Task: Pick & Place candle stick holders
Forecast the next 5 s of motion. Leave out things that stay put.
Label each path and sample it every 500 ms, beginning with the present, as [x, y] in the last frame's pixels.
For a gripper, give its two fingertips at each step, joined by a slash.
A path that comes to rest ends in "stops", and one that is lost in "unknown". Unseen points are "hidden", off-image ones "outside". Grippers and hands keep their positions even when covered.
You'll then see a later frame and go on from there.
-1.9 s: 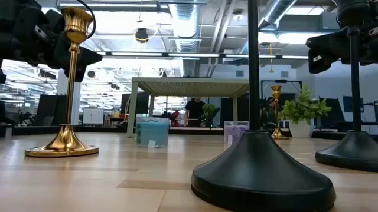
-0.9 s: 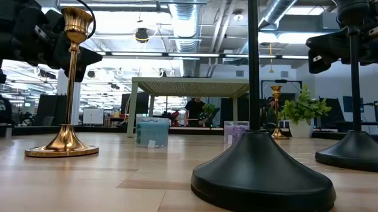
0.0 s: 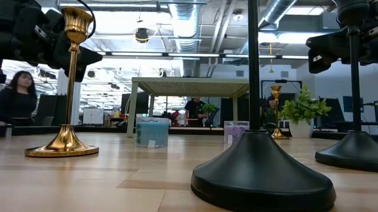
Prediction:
gold candlestick holder: [277, 113] [277, 113] [277, 113] [277, 113] [277, 113] [277, 113] [277, 113] [277, 113] [277, 113] [276, 107] [275, 100]
robot's right gripper: [306, 43]/[306, 43] [306, 43]/[306, 43] [304, 41]/[304, 41] [290, 66]/[290, 66] [294, 98]/[294, 98] [291, 102]/[293, 102] [282, 97]/[287, 97] [277, 109]/[286, 108] [273, 116]/[282, 114] [273, 116]/[278, 116] [272, 112]/[272, 112]

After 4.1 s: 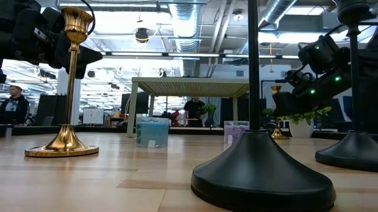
gold candlestick holder: [277, 113] [276, 106] [274, 99] [272, 84] [256, 48] [218, 43] [200, 54] [191, 63] [192, 68] stops
robot's right gripper: [272, 116]/[281, 114] [274, 116]/[277, 116] [270, 109]/[271, 109] [269, 82]/[269, 82] [253, 49]/[253, 49] [213, 44]/[213, 44] [197, 60]/[197, 60] [189, 69]/[189, 69] [190, 72]/[191, 72] [194, 70]/[195, 72] [218, 53]/[220, 56]

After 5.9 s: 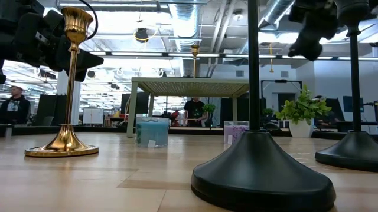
robot's right gripper: [291, 52]/[290, 56] [317, 89]/[315, 93] [290, 84]/[289, 90] [274, 93]/[271, 96] [255, 120]/[251, 117] [251, 121]/[247, 117] [249, 122]/[244, 118] [246, 135]/[242, 131] [241, 118]/[241, 117] [248, 119]/[247, 119] [249, 120]/[246, 118]

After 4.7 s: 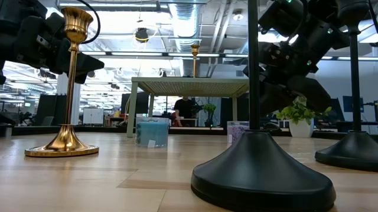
purple candle in clear cup: [240, 134] [240, 134] [240, 134] [240, 134] [242, 134] [246, 130] [237, 61] [221, 39] hidden hidden hidden
robot's right gripper: [248, 119]/[247, 118] [249, 120]/[246, 118] [248, 120]/[245, 118] [248, 121]/[245, 119] [245, 130]/[242, 128] [245, 125]/[245, 125] [237, 52]/[237, 52] [219, 33]/[219, 33] [217, 62]/[217, 62] [218, 71]/[218, 71] [221, 76]/[221, 76]

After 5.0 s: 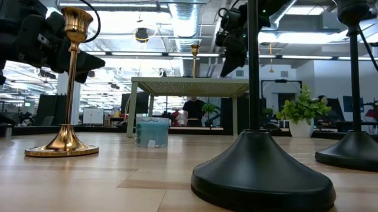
robot's left gripper: [104, 66]/[104, 66] [104, 66]/[104, 65] [104, 65]/[104, 65] [104, 65]/[104, 65] [104, 65]/[104, 65] [104, 65]/[104, 65] [104, 65]/[104, 64] [104, 64]/[104, 64] [103, 57]/[102, 57] [100, 54]/[100, 54] [100, 54]/[100, 54]
robot's right gripper: [221, 76]/[221, 76] [220, 75]/[220, 75] [220, 75]/[220, 75] [220, 71]/[220, 72] [232, 30]/[232, 31] outside [269, 37]/[269, 37] [267, 53]/[267, 53] [263, 62]/[263, 62] [270, 84]/[270, 84] [335, 90]/[329, 94]

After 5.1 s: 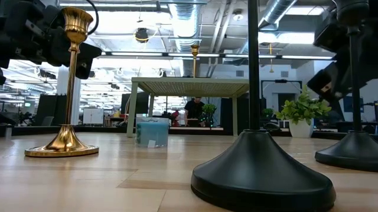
black candlestick holder: [356, 84] [356, 84] [356, 84] [361, 84] [367, 83] [371, 83] [368, 82] [362, 81] [356, 81] [350, 80] [348, 80]
robot's right gripper: [343, 88]/[335, 94] [362, 97]/[345, 106] [358, 116]/[336, 124] outside/[370, 135] outside/[350, 121] outside/[358, 130] [375, 120]/[366, 124] [366, 131]/[365, 131] [340, 99]/[330, 105] [361, 62]/[316, 96] outside/[339, 69]

